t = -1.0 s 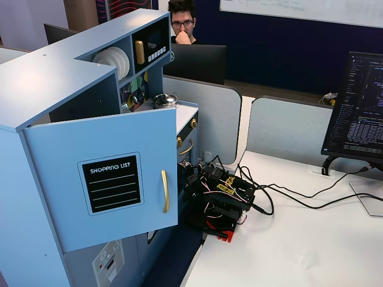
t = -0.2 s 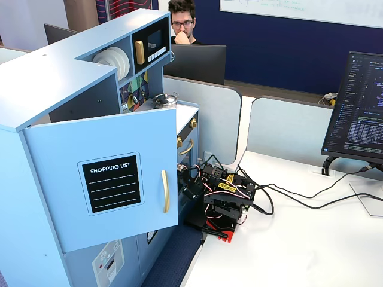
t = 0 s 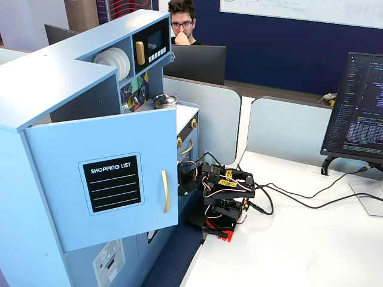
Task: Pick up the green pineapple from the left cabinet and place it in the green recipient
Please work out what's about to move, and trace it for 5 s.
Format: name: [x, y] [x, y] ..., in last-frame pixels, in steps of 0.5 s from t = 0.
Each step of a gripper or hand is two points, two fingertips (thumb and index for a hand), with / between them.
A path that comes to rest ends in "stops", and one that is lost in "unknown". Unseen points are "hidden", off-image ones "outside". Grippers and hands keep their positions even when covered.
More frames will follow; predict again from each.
black robot gripper: [152, 195]/[154, 193] [144, 187]/[145, 184] [139, 181]/[141, 177] [131, 183]/[135, 175] [123, 184]/[128, 173] [113, 183]/[119, 171] [105, 182]/[111, 170] [102, 182]/[107, 173] [100, 182]/[104, 175] [103, 177]/[108, 170] [120, 164]/[124, 157]
human hand: [179, 35]/[184, 33] [178, 33]/[183, 32] [178, 33]/[183, 32] [178, 33]/[183, 31] [178, 33]/[183, 31] [177, 34]/[177, 32] [176, 35]/[173, 33] [176, 35]/[172, 33] outside outside outside

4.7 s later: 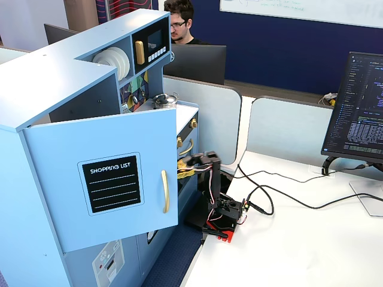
black robot gripper: [105, 174]/[109, 167] [130, 157]/[134, 150] [148, 140]/[152, 133] [138, 123]/[143, 118] [126, 120]/[131, 114] [123, 126]/[131, 116] [139, 142]/[147, 133] [154, 180]/[158, 175] [158, 194]/[161, 190] [161, 200]/[163, 196] [163, 206]/[165, 203]

